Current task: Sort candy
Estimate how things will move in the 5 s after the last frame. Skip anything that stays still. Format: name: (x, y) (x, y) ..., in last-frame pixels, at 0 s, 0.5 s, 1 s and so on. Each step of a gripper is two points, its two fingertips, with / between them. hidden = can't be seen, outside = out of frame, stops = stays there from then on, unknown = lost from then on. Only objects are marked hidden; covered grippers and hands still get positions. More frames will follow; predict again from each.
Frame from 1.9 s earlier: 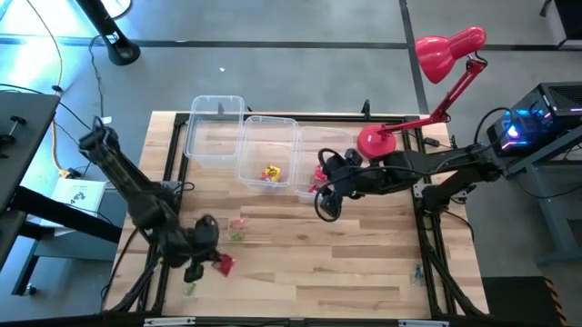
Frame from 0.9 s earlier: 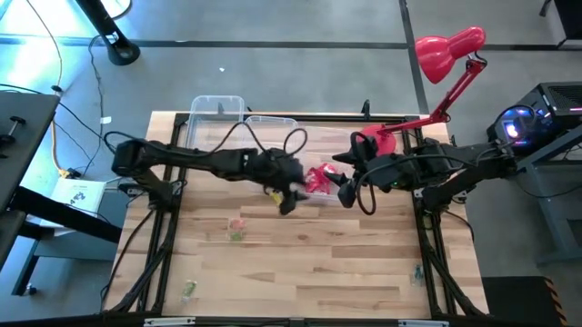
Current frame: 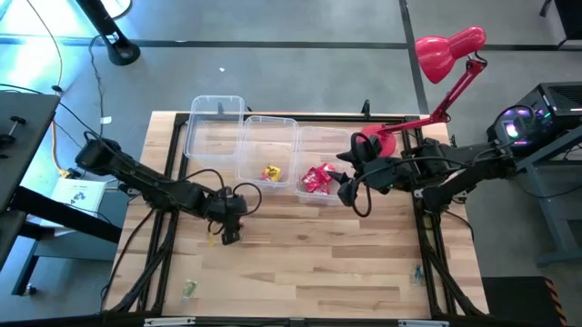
robot's left gripper: (240, 214)/(242, 225) (240, 216)/(242, 227) (240, 218)/(241, 219) (217, 154)/(217, 154) (209, 139)/(217, 146) (204, 136)/(216, 140) (208, 138)/(219, 142) (226, 144)/(232, 151) (231, 226)/(231, 238) (233, 232)/(233, 242) (232, 207)/(232, 208)

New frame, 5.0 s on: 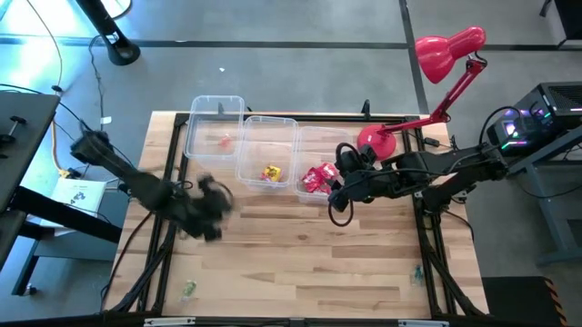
green candy in clear wrapper: (189, 290) (189, 290) (189, 290) hidden hidden hidden hidden hidden hidden (232, 144) (232, 144)
robot's left gripper: (232, 207)/(232, 208) (200, 147)/(202, 148) (211, 143)/(220, 151) (207, 248)/(208, 259) (186, 279)/(192, 288) (187, 281)/(194, 288) (215, 225)/(217, 227) (213, 127)/(214, 128) (210, 116)/(220, 120) (239, 106)/(248, 112) (249, 109)/(256, 114)
robot's right gripper: (325, 180)/(335, 166) (326, 180)/(335, 166) (326, 183)/(335, 168) (328, 183)/(338, 169) (328, 182)/(338, 168) (330, 182)/(340, 168) (331, 182)/(341, 168) (332, 181)/(341, 167) (338, 176)/(348, 162) (365, 163)/(381, 160) (376, 169)/(391, 172)

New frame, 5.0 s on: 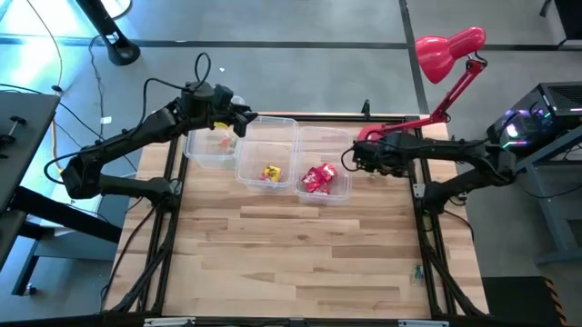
pale green wrapped candy: (373, 175) hidden hidden hidden hidden hidden hidden hidden (290, 118) (276, 126) (268, 133)
robot's left gripper: (249, 109)/(256, 114) (249, 109)/(256, 114) (249, 109)/(256, 113) (248, 108)/(256, 112) (247, 108)/(255, 112) (247, 108)/(255, 113) (247, 105)/(255, 109) (258, 96)/(261, 103) (240, 110)/(237, 120) (241, 124)/(242, 133) (269, 134)/(269, 144)
robot's right gripper: (376, 169)/(391, 172) (373, 173)/(385, 180) (370, 199)/(383, 200) (366, 208)/(379, 206) (361, 201)/(375, 200) (360, 203)/(373, 201) (371, 206)/(371, 206) (367, 173)/(367, 173) (305, 121)/(305, 121) (275, 120)/(275, 120) (270, 134)/(270, 134)

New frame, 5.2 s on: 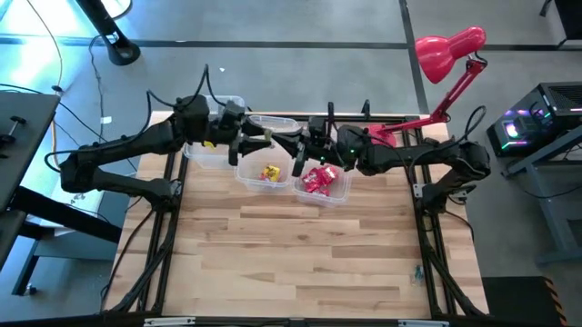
pale green wrapped candy: (268, 135) (269, 135) (260, 124) (244, 124) (227, 137) (214, 147) stops
robot's left gripper: (270, 132)/(270, 142) (272, 132)/(271, 139) (268, 129)/(268, 129) (217, 113)/(218, 113) (211, 121)/(221, 126) (237, 109)/(244, 115) (249, 120)/(255, 126) stops
robot's right gripper: (272, 135)/(272, 135) (274, 134)/(274, 134) (276, 134)/(277, 131) (301, 122)/(309, 113) (310, 124)/(318, 115) (345, 218)/(350, 209) (409, 270)/(421, 264) (417, 274)/(426, 267) (414, 275)/(417, 272) (376, 250)/(380, 248) (370, 244)/(378, 238)

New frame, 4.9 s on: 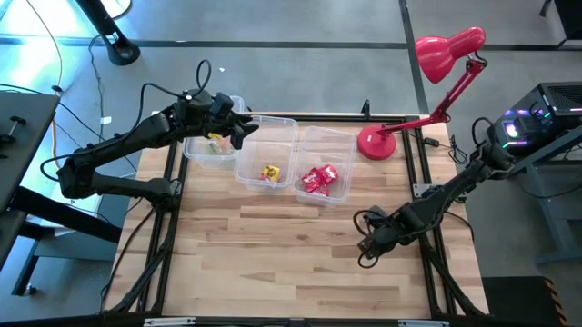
teal candy in clear wrapper: hidden hidden hidden hidden hidden (304, 163) (300, 166) hidden hidden (227, 151) hidden
robot's left gripper: (251, 120)/(257, 126) (250, 121)/(257, 128) (251, 120)/(257, 127) (258, 107)/(261, 114) (285, 137)/(285, 150) (306, 156)/(304, 168) (308, 162)/(307, 168) (289, 141)/(289, 141) (209, 118)/(212, 119) (209, 126)/(219, 130) (241, 133)/(245, 139)
robot's right gripper: (372, 242)/(378, 238) (366, 247)/(381, 242) (372, 243)/(381, 242) (376, 239)/(377, 239) (331, 174)/(332, 174) (305, 156)/(305, 156) (300, 159)/(301, 158) (312, 140)/(325, 126) (326, 148)/(340, 137) (329, 149)/(343, 138) (350, 150)/(362, 139)

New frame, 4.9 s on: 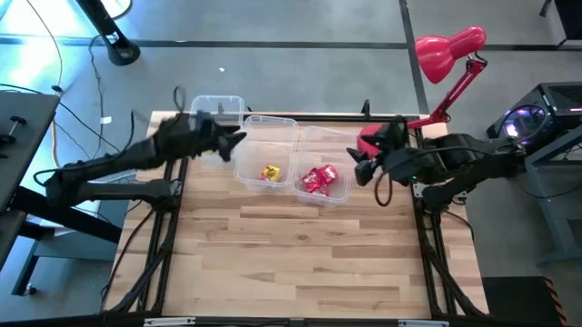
robot's left gripper: (239, 127)/(245, 132) (235, 157)/(234, 162) (237, 167)/(237, 173) (237, 164)/(237, 170) (237, 164)/(237, 170) (237, 164)/(237, 170) (237, 164)/(237, 170) (237, 164)/(237, 170) (233, 164)/(233, 170) (218, 158)/(216, 164) (217, 158)/(215, 164)
robot's right gripper: (346, 149)/(359, 138) (352, 152)/(365, 143) (378, 174)/(379, 173) (359, 182)/(359, 182) (363, 181)/(363, 181) (360, 189)/(360, 189) stops

